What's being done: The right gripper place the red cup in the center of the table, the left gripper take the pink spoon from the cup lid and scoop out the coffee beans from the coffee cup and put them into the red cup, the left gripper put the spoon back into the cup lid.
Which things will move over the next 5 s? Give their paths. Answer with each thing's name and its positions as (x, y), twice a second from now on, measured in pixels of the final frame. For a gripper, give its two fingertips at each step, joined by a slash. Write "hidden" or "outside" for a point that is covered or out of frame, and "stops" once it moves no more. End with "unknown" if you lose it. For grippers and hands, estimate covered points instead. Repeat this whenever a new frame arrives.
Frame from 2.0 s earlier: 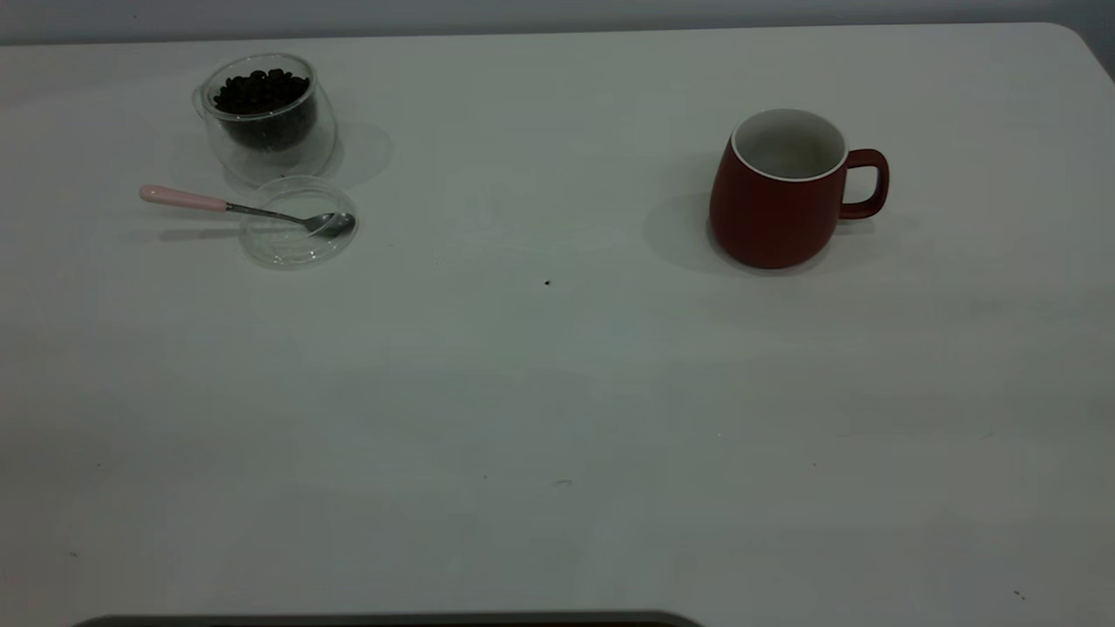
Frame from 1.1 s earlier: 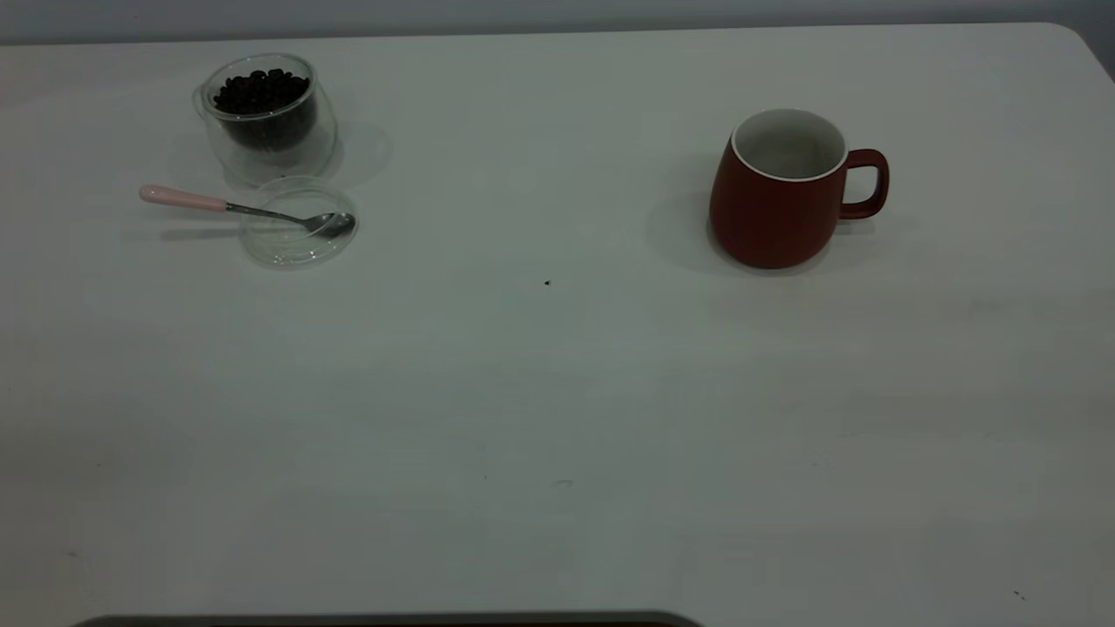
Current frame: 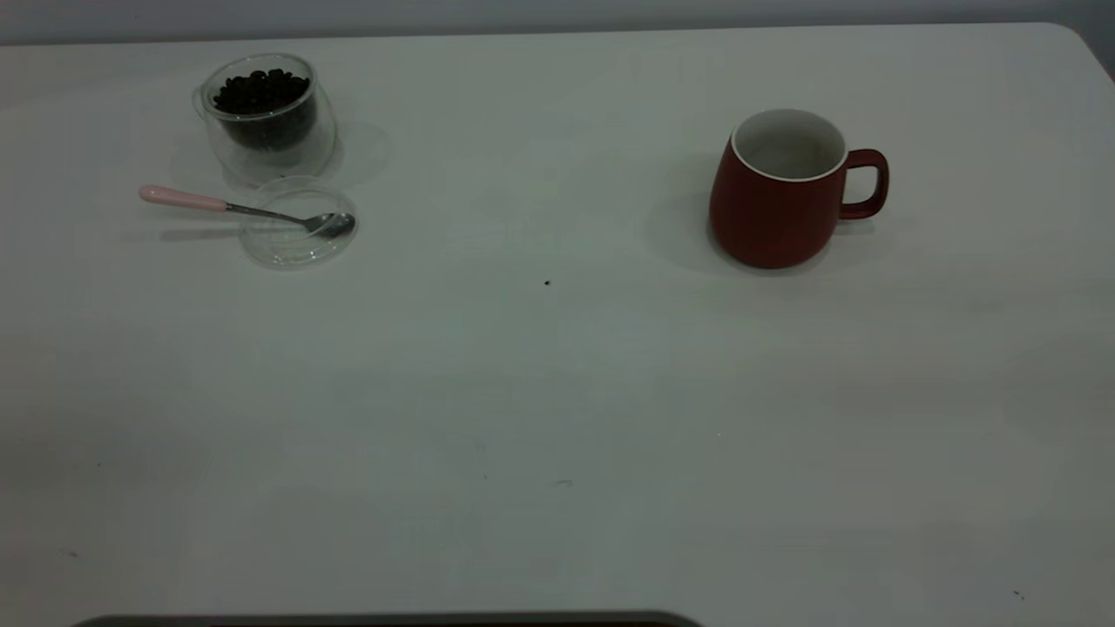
red cup: (788, 188) (788, 188) (787, 188) (775, 187) (764, 185) (730, 184) (636, 180) (568, 178) stops
robot's right gripper: outside outside (1085, 85)/outside (963, 172)/(973, 121) (898, 206)/(909, 160) (780, 210)/(792, 163) (639, 196)/(653, 146) (639, 140)/(662, 96) (897, 197)/(955, 182) outside outside

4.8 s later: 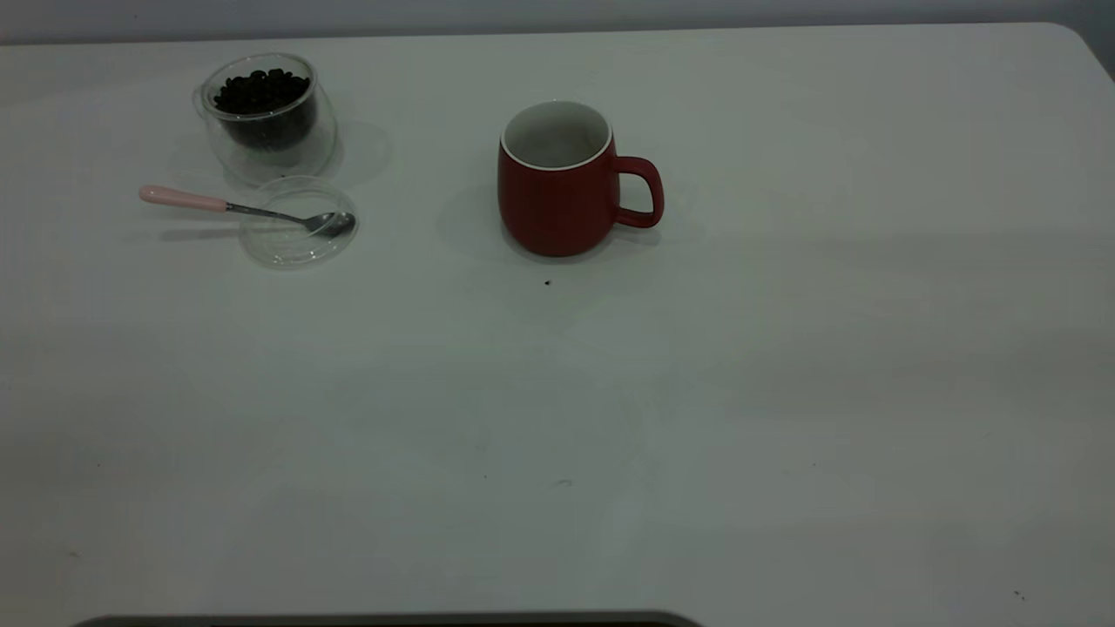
robot's left gripper: outside outside outside outside outside outside outside (55, 165)/(97, 143) (95, 169)/(132, 142) (114, 173)/(147, 147) (159, 219)/(187, 189)

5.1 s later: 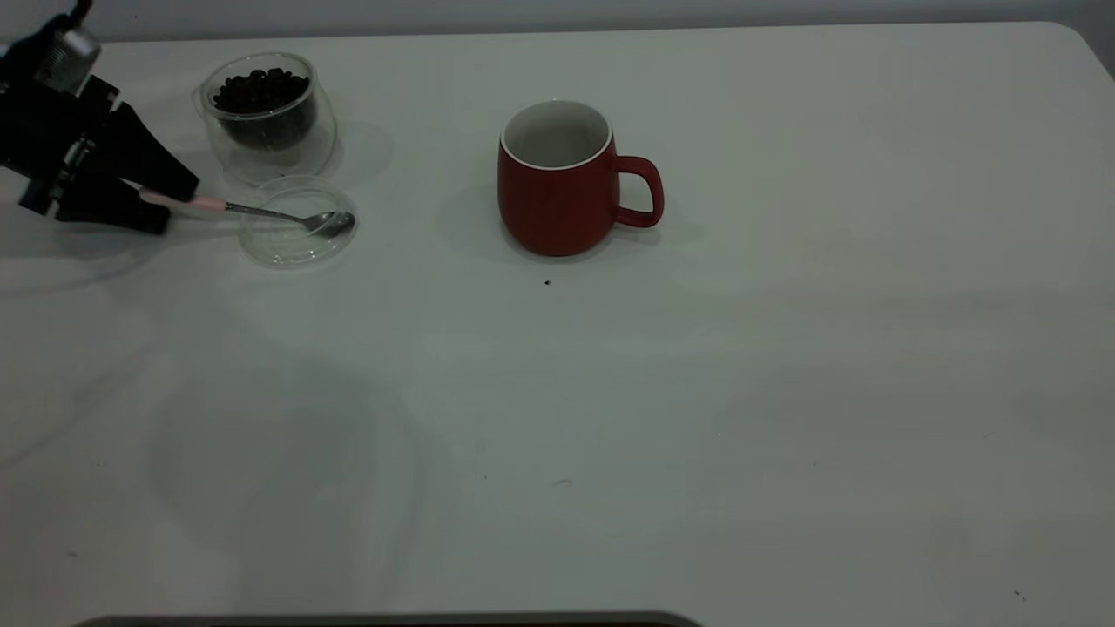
pink-handled spoon: (246, 209) (256, 207) (256, 207) (260, 207) (252, 194) (235, 169) (212, 99) (242, 4) (145, 15) (159, 43) (173, 71)
robot's left gripper: (168, 223)/(196, 191) (199, 212)/(222, 177) (198, 218)/(220, 181) (220, 219)/(239, 189) (225, 208)/(232, 195) (198, 175)/(203, 168) (162, 82)/(168, 74) outside (94, 11)/(99, 3) (115, 28)/(121, 21) (132, 58)/(138, 51)

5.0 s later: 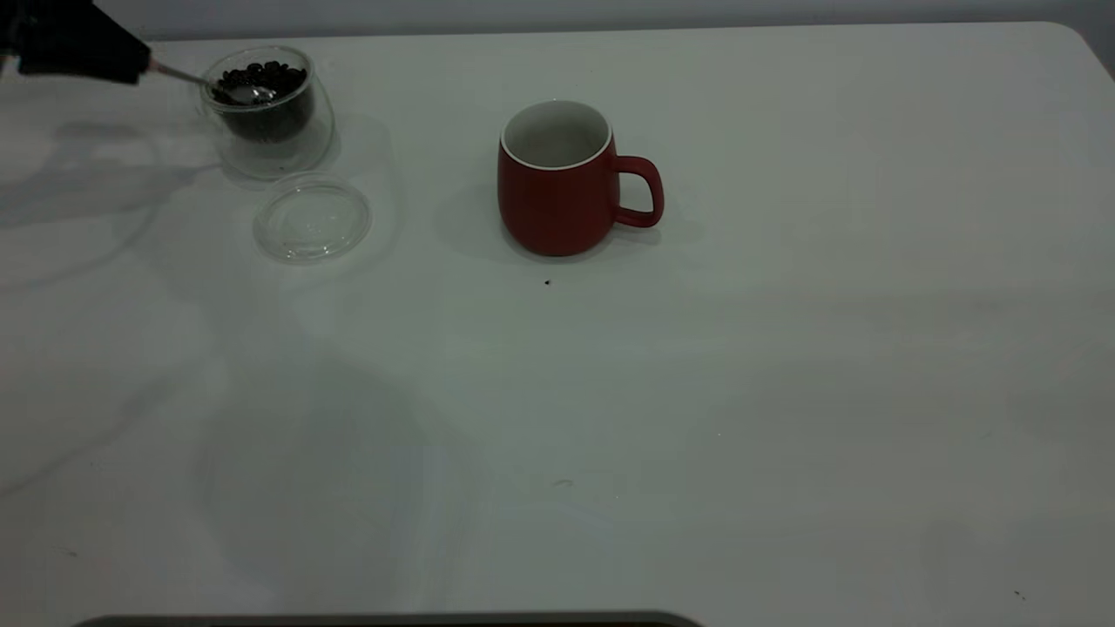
pink-handled spoon: (174, 73) (171, 69) (165, 62) (151, 47) (180, 37) (272, 38) (373, 48) (441, 61) (464, 69) (466, 67) hidden
robot's left gripper: (138, 64)/(143, 57) (151, 80)/(156, 73) (131, 66)/(135, 57) (98, 53)/(100, 43) (122, 37)/(124, 27) (244, 36)/(247, 26) (344, 43)/(348, 33) (428, 55)/(432, 46) (436, 62)/(438, 58) (437, 59)/(438, 59) outside

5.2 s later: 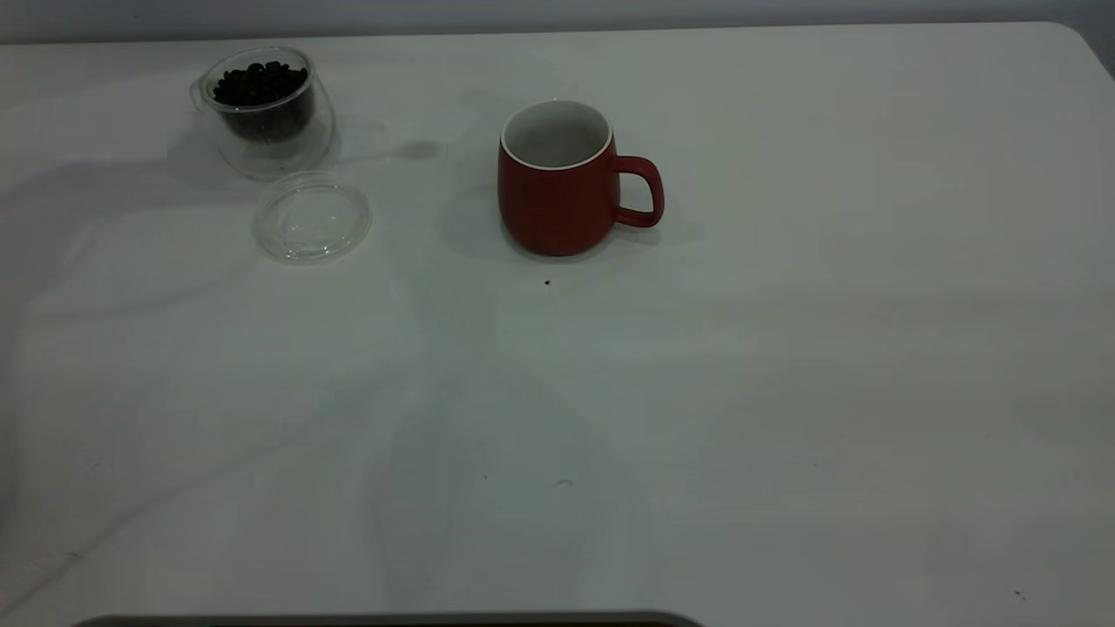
pink-handled spoon: hidden (218, 34) (220, 143) (241, 198) (255, 208) (263, 221) stops
robot's left gripper: outside (142, 30)/(146, 20) (140, 141)/(144, 133) (213, 210)/(218, 203) (221, 216)/(227, 207) (207, 233)/(229, 198) (111, 137)/(130, 94) outside outside outside outside

